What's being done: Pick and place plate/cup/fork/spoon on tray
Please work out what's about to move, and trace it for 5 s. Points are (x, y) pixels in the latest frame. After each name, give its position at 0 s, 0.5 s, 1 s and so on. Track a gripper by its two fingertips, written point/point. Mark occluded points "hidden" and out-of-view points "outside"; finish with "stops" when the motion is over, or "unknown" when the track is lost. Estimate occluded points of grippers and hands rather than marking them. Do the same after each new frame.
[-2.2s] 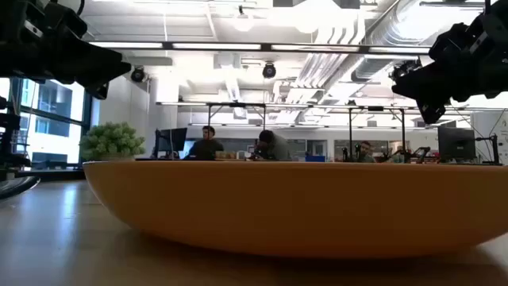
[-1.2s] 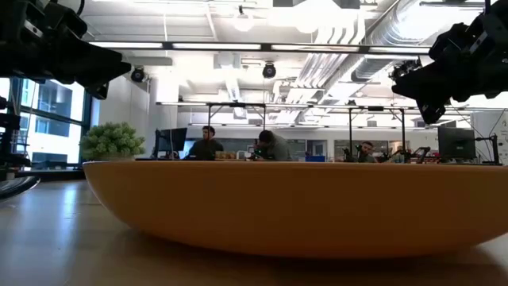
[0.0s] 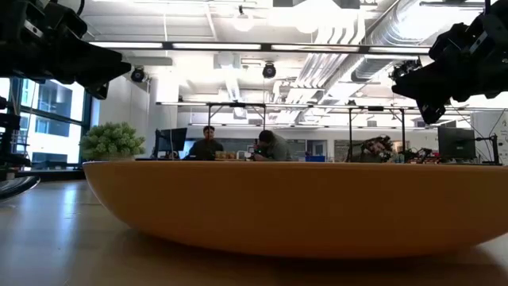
robot's left gripper: (131, 68)/(123, 61) (131, 68)/(123, 60) (130, 70)/(124, 59) (132, 70)/(127, 56) (137, 48)/(133, 33) (141, 17)/(139, 3) (158, 13)/(160, 0) outside (177, 48)/(184, 35) (176, 61)/(184, 50) (162, 96)/(174, 89)
robot's right gripper: (395, 86)/(392, 91) (395, 86)/(392, 91) (395, 86)/(392, 91) (395, 85)/(393, 92) (390, 85)/(389, 93) (386, 76)/(386, 84) (387, 70)/(386, 78) (385, 53)/(383, 68) (389, 35)/(385, 51) (398, 8)/(394, 24) (393, 45)/(394, 59)

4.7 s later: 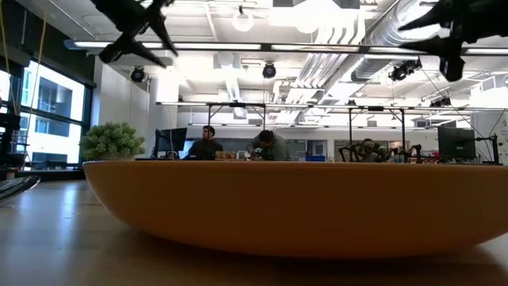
fork with wooden handle: hidden hidden hidden hidden hidden hidden hidden hidden (130, 160) (138, 134) (144, 113)
robot's left gripper: (166, 69)/(177, 60) (162, 113)/(175, 107) (135, 140)/(151, 138) (128, 156)/(142, 153) (127, 159)/(143, 157) (124, 173)/(142, 171) (117, 187)/(135, 187) (122, 187)/(128, 187) (132, 168)/(137, 167) (143, 138)/(149, 136) (147, 113)/(152, 110)
robot's right gripper: (396, 36)/(396, 50) (392, 47)/(393, 60) (393, 45)/(394, 59) (393, 44)/(394, 58) (393, 45)/(394, 58) (393, 45)/(394, 59) (393, 45)/(394, 59) (393, 45)/(394, 59) (393, 45)/(394, 59) (380, 37)/(380, 51) (358, 15)/(359, 30)

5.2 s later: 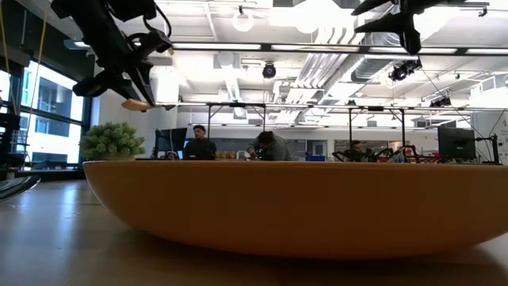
robot's right gripper: (349, 19)/(353, 33) (386, 79)/(397, 83) (404, 112)/(415, 112) (416, 146)/(427, 145) (430, 166)/(441, 164) (433, 172)/(444, 170) (432, 175)/(444, 172) (439, 184)/(449, 180) (439, 183)/(444, 182) (424, 181)/(429, 180) (414, 183)/(419, 182)

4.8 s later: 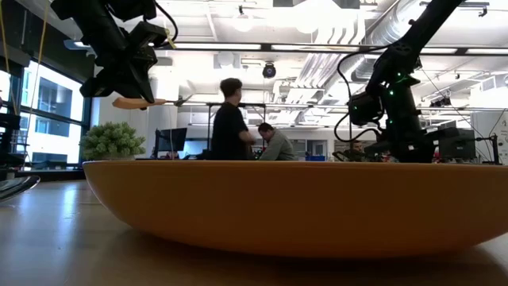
fork with wooden handle: (147, 102) (147, 102) (147, 102) (147, 102) (147, 102) (147, 102) (147, 102) (154, 99) (170, 91) (183, 102) (195, 122)
robot's left gripper: (147, 108)/(151, 105) (147, 108)/(150, 104) (147, 108)/(150, 104) (147, 108)/(150, 104) (147, 107)/(150, 104) (146, 107)/(150, 104) (146, 107)/(150, 104) (148, 109)/(152, 105) (170, 97)/(174, 93) (188, 92)/(193, 89) (196, 125)/(201, 123)
robot's right gripper: (416, 182)/(421, 181) (401, 184)/(407, 183) (382, 185)/(387, 184) (376, 185)/(382, 185) (378, 185)/(383, 185) (375, 185)/(382, 185) (370, 181)/(386, 181) (361, 158)/(376, 159) (344, 120)/(357, 121) (330, 75)/(340, 77) (334, 71)/(344, 72)

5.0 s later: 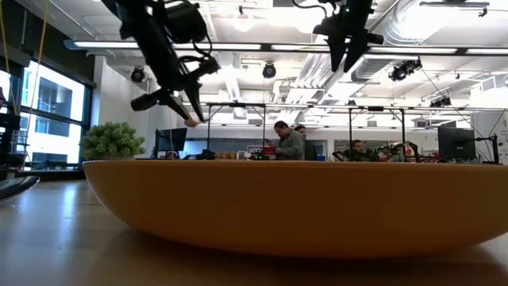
fork with wooden handle: (195, 122) (198, 153) hidden hidden hidden hidden hidden hidden hidden hidden hidden
robot's left gripper: (196, 125)/(201, 123) (195, 156)/(200, 155) (188, 172)/(193, 171) (182, 173)/(188, 172) (180, 180)/(186, 179) (178, 181)/(188, 179) (183, 167)/(193, 164) (191, 130)/(200, 126) (192, 79)/(198, 72) (189, 68)/(194, 61) (188, 69)/(193, 62)
robot's right gripper: (334, 71)/(344, 72) (335, 71)/(345, 71) (335, 71)/(345, 71) (334, 71)/(343, 71) (334, 71)/(343, 71) (334, 71)/(343, 71) (334, 71)/(343, 71) (330, 68)/(340, 72) (334, 52)/(343, 59) (372, 19)/(378, 32) outside

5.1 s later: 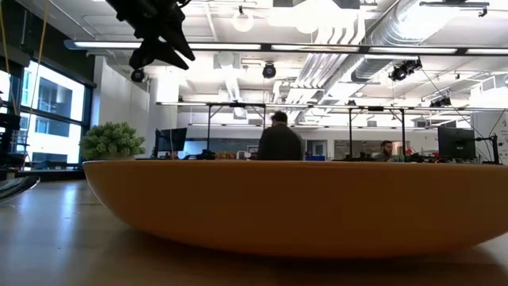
translucent purple cup: hidden hidden hidden hidden hidden hidden hidden hidden (505, 44) (433, 61) (337, 68)
robot's right gripper: outside outside outside outside outside outside outside outside outside (418, 24)/(418, 24) (351, 47)/(351, 47)

